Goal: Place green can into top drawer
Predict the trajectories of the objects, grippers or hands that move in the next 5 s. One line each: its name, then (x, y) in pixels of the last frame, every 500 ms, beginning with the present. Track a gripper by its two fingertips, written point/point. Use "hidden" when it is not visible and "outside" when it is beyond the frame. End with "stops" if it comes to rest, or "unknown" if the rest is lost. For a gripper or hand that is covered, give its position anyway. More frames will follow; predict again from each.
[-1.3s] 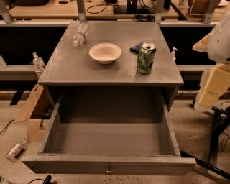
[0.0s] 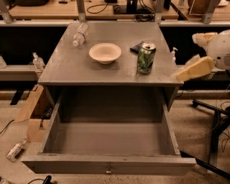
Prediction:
robot gripper: (174, 77)/(194, 37) (154, 66)/(178, 32) (146, 60)/(172, 29) (144, 57)/(170, 27) (142, 54)/(167, 26) (140, 61)/(166, 35) (138, 68)/(164, 43) (137, 70)/(163, 47) (137, 65)/(155, 47) (136, 60)/(146, 49) (136, 59)/(144, 50)

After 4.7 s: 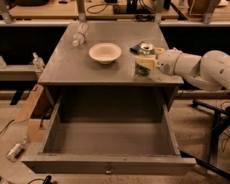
green can: (144, 59) (142, 58) (136, 60) (131, 74) (129, 105) (119, 107) (106, 112) (93, 118) (86, 124) stops
robot gripper: (136, 60)/(144, 50) (134, 59)/(142, 48) (127, 63)/(135, 49) (121, 77)/(131, 62) (119, 109)/(129, 93) (110, 111)/(119, 96) (97, 116)/(105, 101) (85, 122)/(93, 108) (78, 128)/(86, 114) stops

